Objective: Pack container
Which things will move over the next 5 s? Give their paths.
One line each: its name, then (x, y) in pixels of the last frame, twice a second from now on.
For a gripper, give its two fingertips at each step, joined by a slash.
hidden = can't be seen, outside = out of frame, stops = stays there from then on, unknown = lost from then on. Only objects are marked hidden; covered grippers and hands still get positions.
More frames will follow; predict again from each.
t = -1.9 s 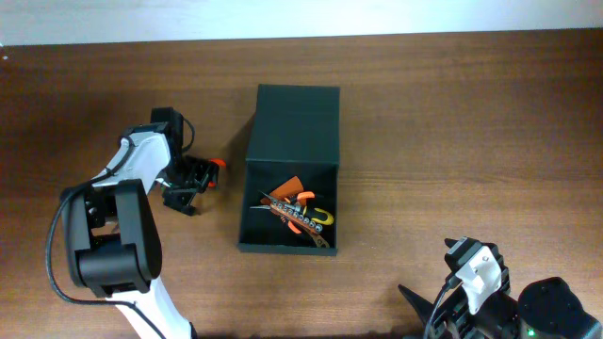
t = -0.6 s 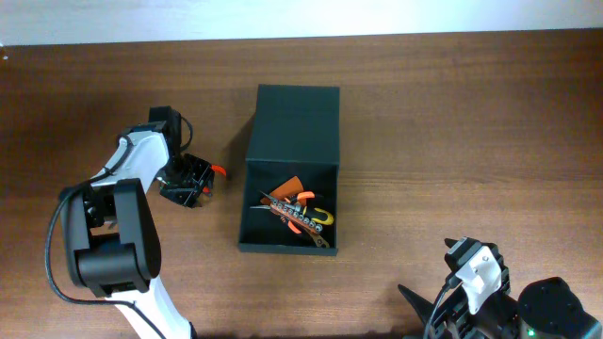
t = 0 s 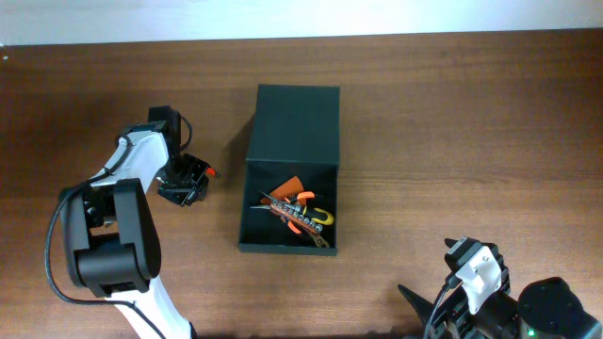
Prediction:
orange-handled pliers: (191, 177) (198, 162) (204, 147) hidden hidden hidden hidden (288, 217) stops
robot's left gripper: (198, 197)/(200, 194) (198, 194)/(200, 192) (203, 167)/(205, 164) (277, 171)/(280, 169) (308, 216)/(310, 213) (304, 240)/(306, 237) (301, 246)/(312, 223) (252, 199)/(288, 163) (197, 180)/(253, 169) (196, 179)/(255, 190) (204, 145)/(257, 148)
robot's right gripper: (401, 287)/(442, 244) (401, 287)/(442, 244) (401, 287)/(442, 244) (401, 287)/(442, 244) (401, 287)/(442, 244) (401, 287)/(442, 244) (401, 287)/(442, 244) (401, 287)/(442, 244) (401, 287)/(442, 244) (393, 304)/(427, 256) (382, 240)/(429, 199)

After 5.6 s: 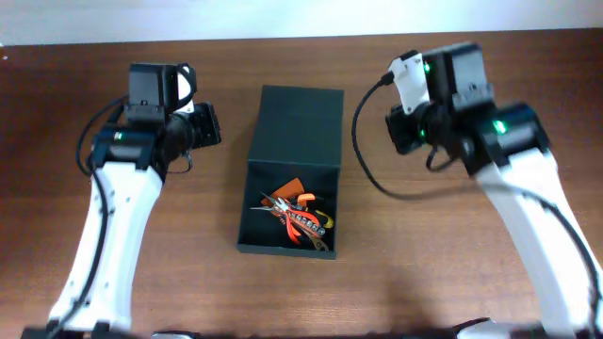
dark green box with hinged lid: (293, 172) (293, 172) (293, 172) (293, 172) (293, 171) (294, 169) (295, 155) (295, 143) (296, 150) (294, 167) (289, 211)
robot's left gripper: (212, 122)/(212, 122) (218, 145)/(218, 145) (236, 152)/(236, 152) (247, 149)/(247, 149) (257, 143)/(257, 143) (256, 141)/(256, 141) (255, 118)/(255, 118) (257, 117)/(257, 117) (253, 125)/(253, 125) (246, 134)/(246, 134) (240, 146)/(240, 146)
robot's right gripper: (393, 119)/(396, 117) (378, 138)/(378, 138) (363, 151)/(363, 151) (355, 154)/(355, 154) (342, 152)/(342, 152) (336, 148)/(336, 148) (335, 136)/(335, 136) (335, 124)/(335, 124) (342, 133)/(342, 133) (354, 147)/(354, 147) (364, 168)/(364, 168)

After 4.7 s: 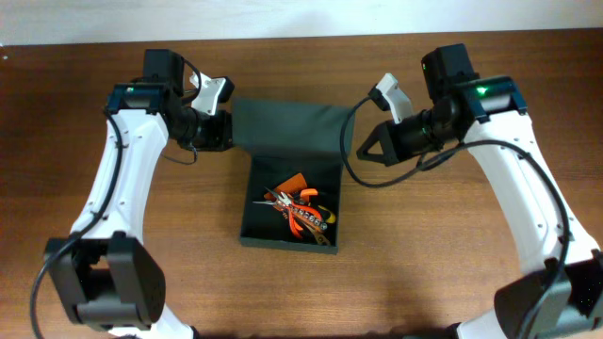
dark green box with hinged lid: (292, 174) (290, 209) stops
robot's left gripper: (243, 139)/(243, 139) (232, 153)/(243, 154) (210, 152)/(254, 158) (181, 200)/(239, 223) (181, 247)/(238, 269) (180, 249)/(237, 270) (163, 217)/(222, 235) (165, 232)/(216, 240) (161, 241)/(211, 244) (157, 247)/(206, 243) (157, 247)/(206, 243)
robot's right gripper: (359, 155)/(359, 155) (368, 174)/(368, 174) (372, 191)/(411, 152) (397, 274)/(431, 222) (403, 310)/(437, 257) stops

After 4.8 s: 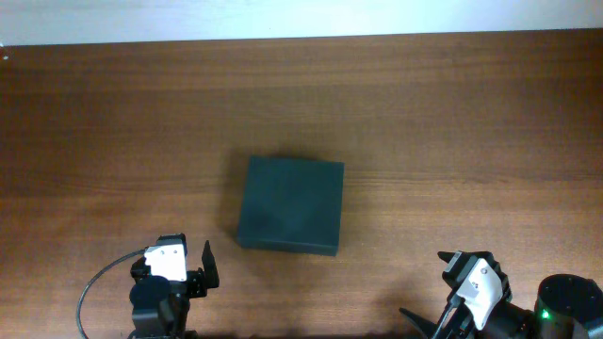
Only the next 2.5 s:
robot's right gripper: (403, 309)/(436, 257) (408, 283)/(451, 238) (404, 251)/(449, 230) (410, 247)/(454, 238) stops

